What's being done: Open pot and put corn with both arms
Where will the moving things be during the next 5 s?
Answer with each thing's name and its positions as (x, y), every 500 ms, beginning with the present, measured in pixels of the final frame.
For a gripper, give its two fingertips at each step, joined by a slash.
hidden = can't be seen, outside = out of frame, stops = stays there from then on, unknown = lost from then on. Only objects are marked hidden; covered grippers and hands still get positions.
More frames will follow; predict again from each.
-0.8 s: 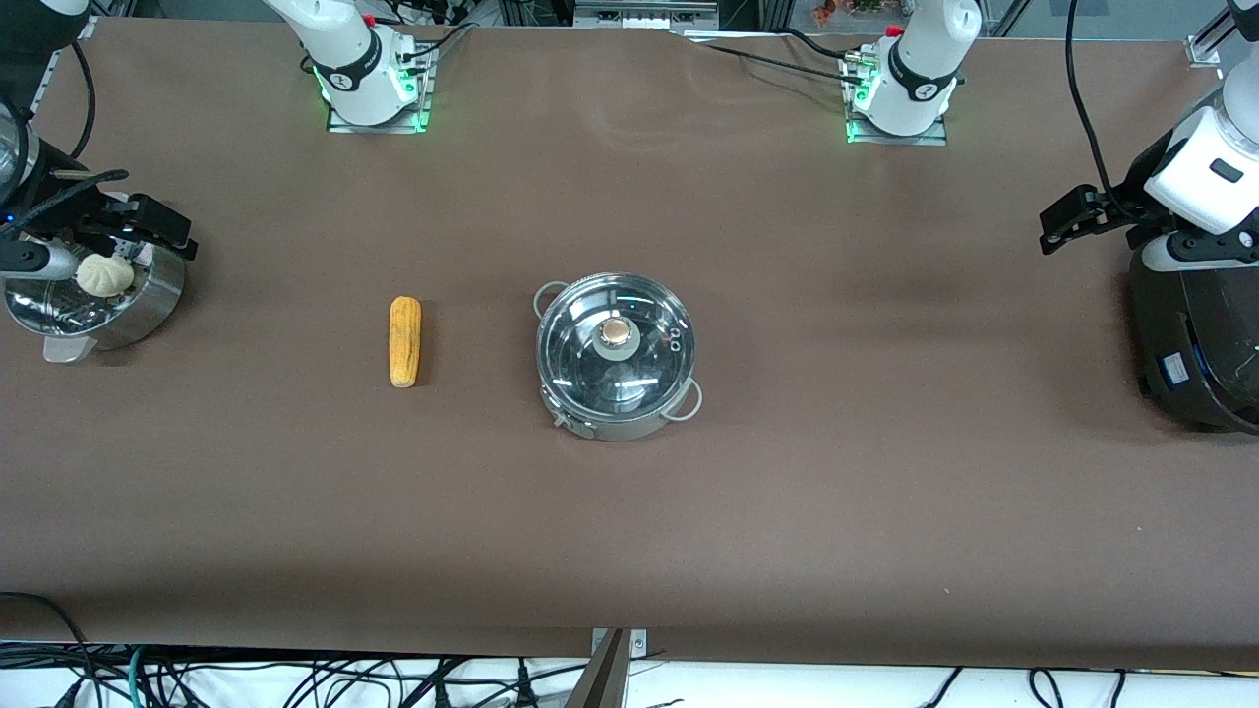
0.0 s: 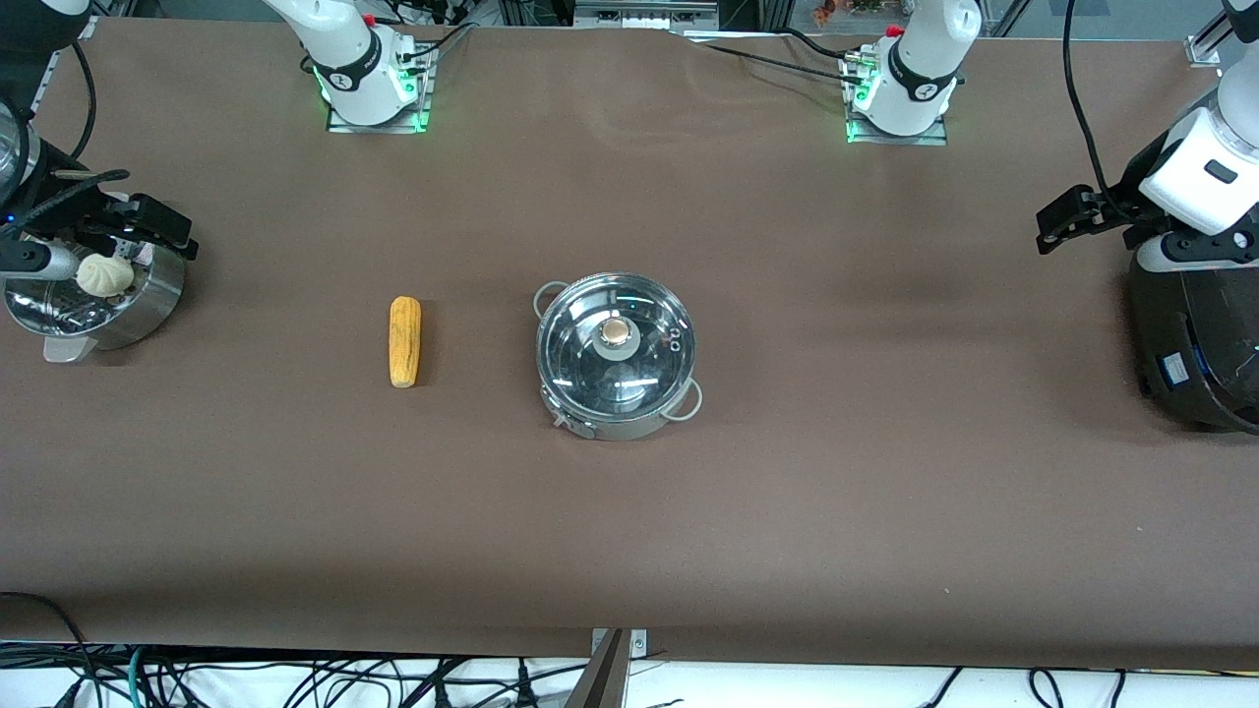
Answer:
robot's left gripper: (1043, 245)/(1123, 241) (1040, 245)/(1120, 241) (1036, 244)/(1117, 241) (1027, 243)/(1108, 241) (1009, 246)/(1088, 246) (987, 252)/(1064, 253) (923, 250)/(993, 251) (715, 277)/(780, 265) (619, 328)/(677, 309) (595, 337)/(650, 318) (591, 336)/(639, 319)
robot's right gripper: (117, 251)/(192, 253) (118, 251)/(193, 253) (120, 251)/(195, 253) (120, 251)/(195, 253) (137, 252)/(212, 252) (234, 271)/(306, 262) (337, 312)/(398, 311) (364, 322)/(418, 327) (385, 342)/(434, 346) (397, 347)/(422, 348) (390, 354)/(412, 356)

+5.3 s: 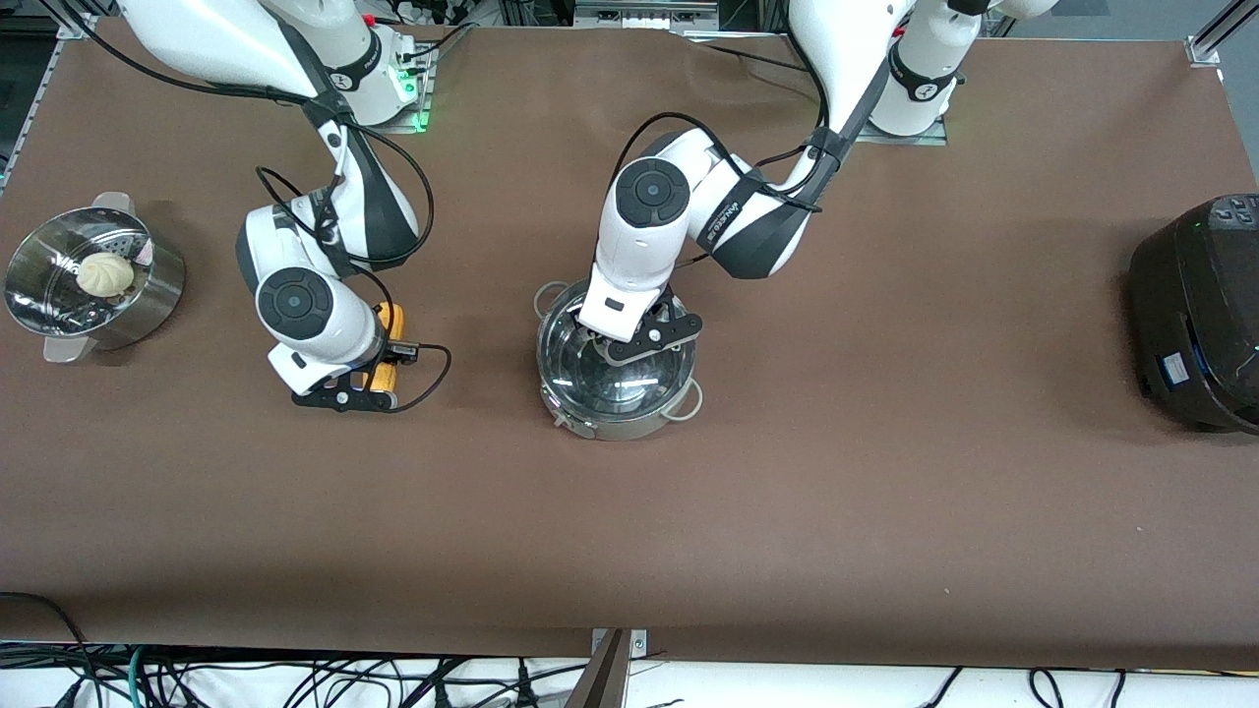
yellow corn cob: (388, 348) (375, 330) (446, 327) (517, 323) (584, 326) (624, 366) (630, 368) stops
glass pot lid with knob: (616, 346) (623, 346) (732, 346) (841, 346) (934, 349) (913, 368) stops
robot's left gripper: (596, 336)/(632, 324) (597, 336)/(627, 326) (601, 342)/(631, 331) (779, 336)/(815, 331) (935, 338)/(967, 341) (910, 355)/(938, 359) (905, 356)/(932, 360) (906, 343)/(957, 351) (981, 298)/(1045, 309) (1065, 236)/(1145, 250) (1076, 221)/(1161, 234)
robot's right gripper: (372, 358)/(393, 360) (359, 329)/(382, 331) (349, 300)/(373, 301) (463, 300)/(487, 301) (576, 338)/(597, 335) (610, 371)/(629, 368) (598, 372)/(646, 365) (520, 352)/(581, 346) (303, 321)/(377, 317) (153, 303)/(227, 301) (146, 250)/(221, 249)

